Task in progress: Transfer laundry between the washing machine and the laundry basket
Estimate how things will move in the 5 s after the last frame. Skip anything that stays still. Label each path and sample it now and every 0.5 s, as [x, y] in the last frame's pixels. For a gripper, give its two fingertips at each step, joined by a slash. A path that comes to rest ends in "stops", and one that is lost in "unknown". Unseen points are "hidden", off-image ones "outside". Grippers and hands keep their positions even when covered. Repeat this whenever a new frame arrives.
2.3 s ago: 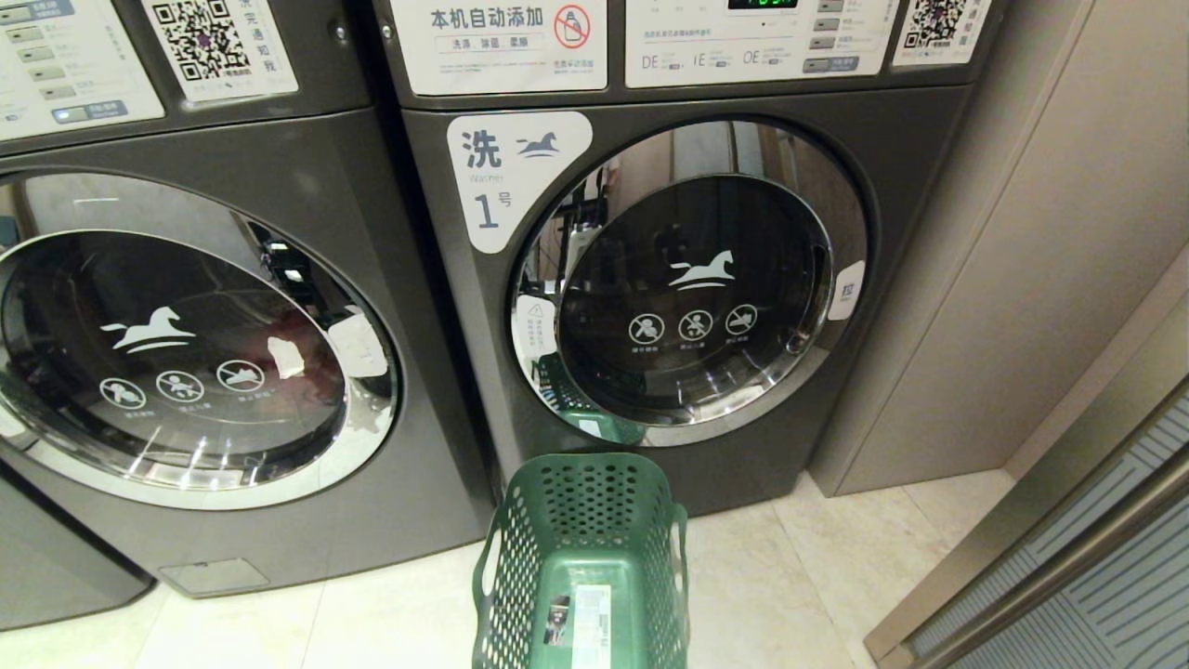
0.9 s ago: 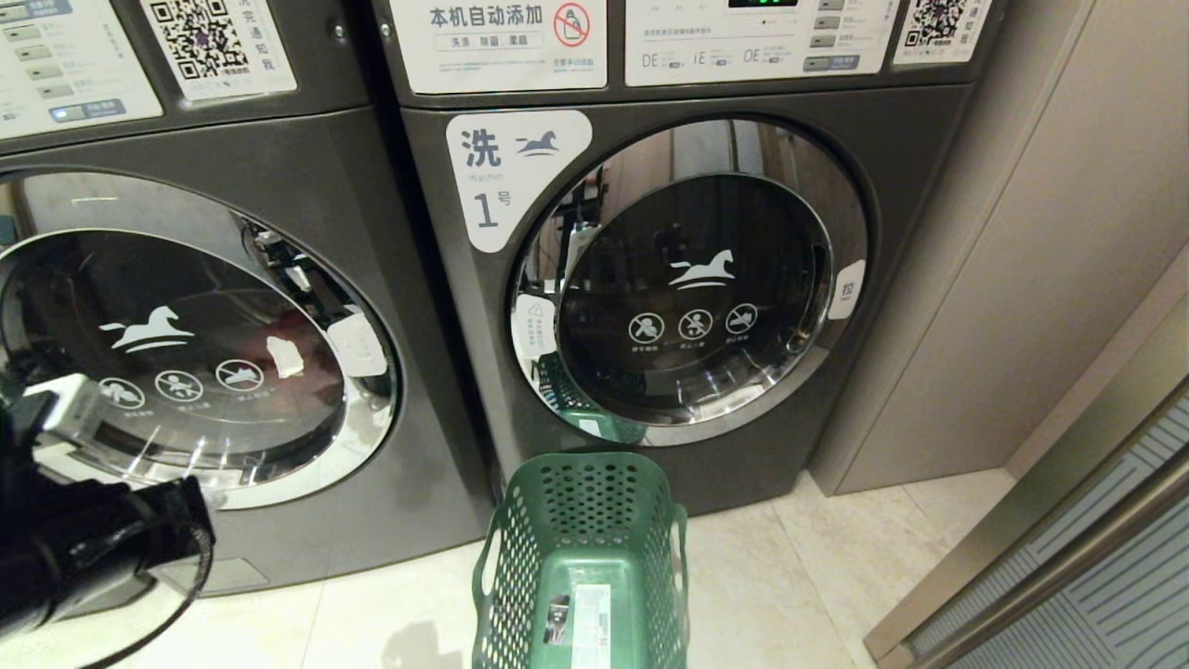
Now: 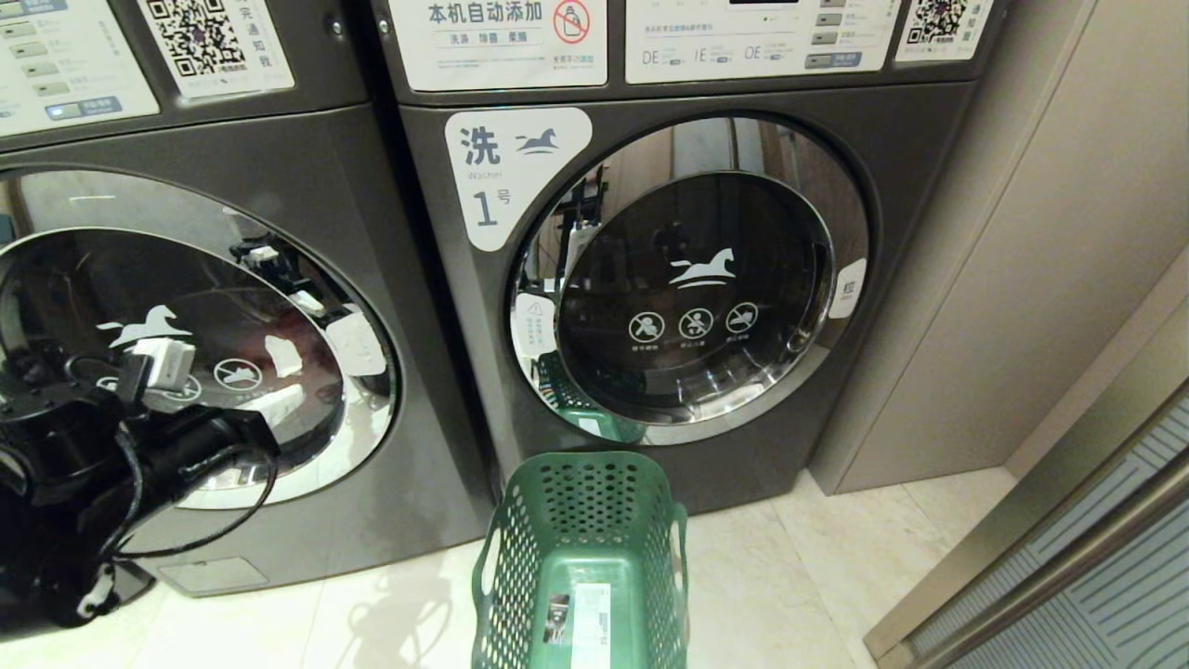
robot's left gripper: [296, 396]/[300, 396] [295, 378]/[331, 386] [296, 366]/[346, 379] [319, 355]/[366, 368] [331, 352]/[377, 365] [342, 351]/[385, 367] [351, 346]/[390, 362] [343, 353]/[384, 370] [333, 353]/[374, 370] [341, 348]/[379, 367] [354, 343]/[389, 365]

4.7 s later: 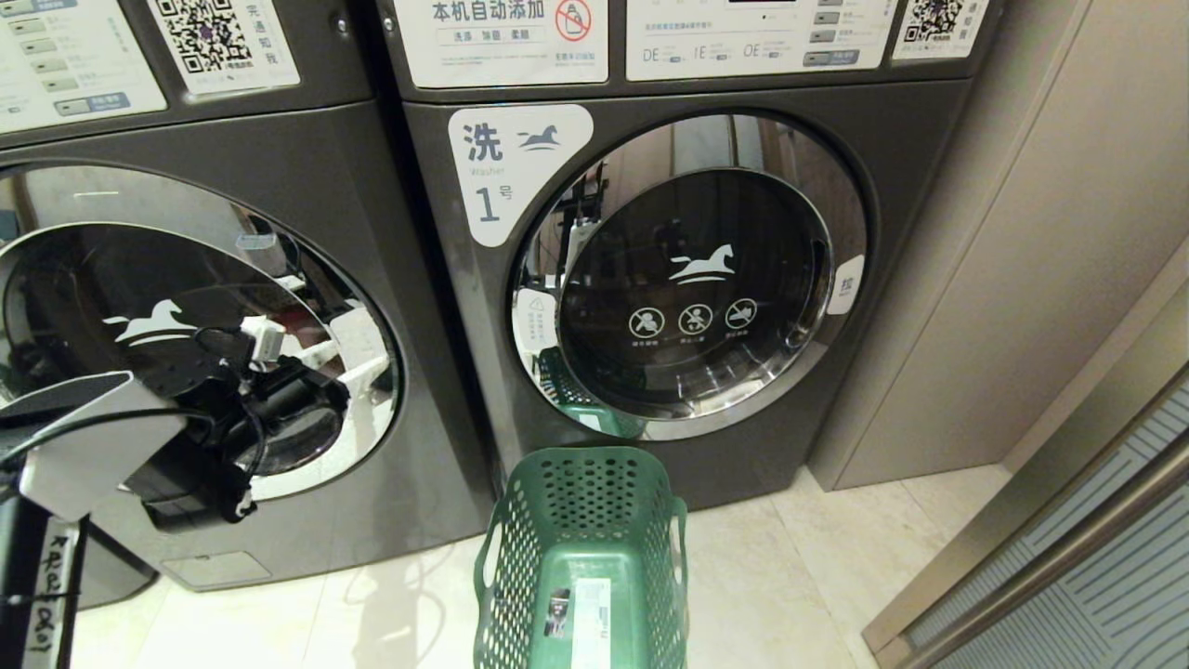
round chrome and glass washer door: [180, 334] [180, 334] [180, 334] [177, 336] [174, 339] [171, 342] [168, 346] [166, 349] [163, 353] [159, 356] [143, 374]
robot's left gripper: [344, 342]/[382, 362] [359, 347]/[392, 370] [367, 353]/[396, 380] [379, 361]/[401, 394] [381, 368]/[400, 408] [380, 376]/[398, 422] [375, 376]/[391, 424] [372, 383]/[387, 433] [342, 383]/[360, 431] [281, 391]/[302, 439] [183, 399]/[219, 445]

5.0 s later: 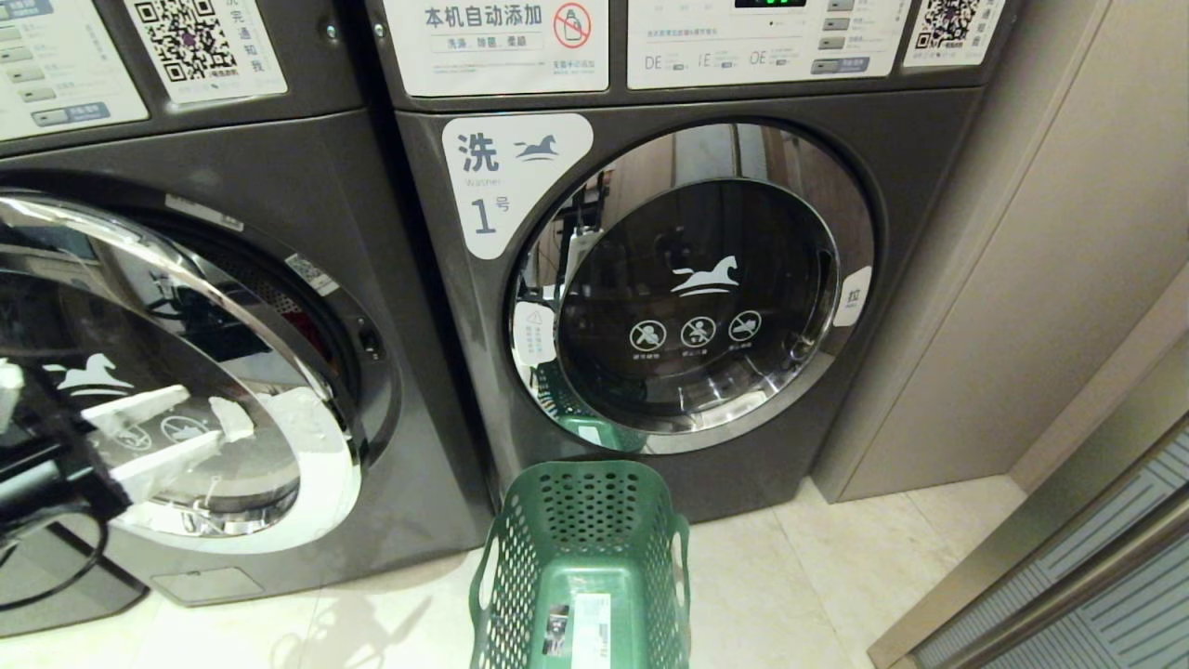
round chrome and glass washer door: [143, 374] [107, 448] [66, 517] [36, 543] [22, 556] [15, 564] [8, 570] [4, 566] [2, 557] [2, 547] [2, 540]
robot's left gripper: [183, 399]/[219, 445] outside outside outside outside outside stops

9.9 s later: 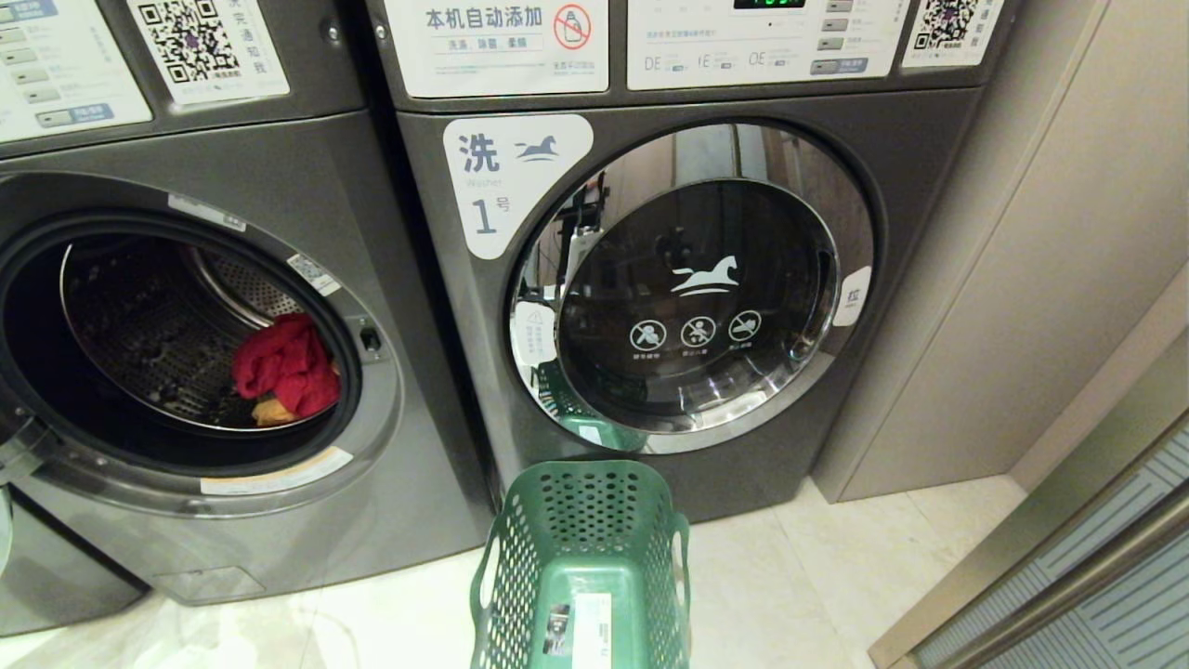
robot's left gripper: outside outside outside outside outside outside [109, 455]/[178, 455] [131, 644]/[199, 652] outside outside outside

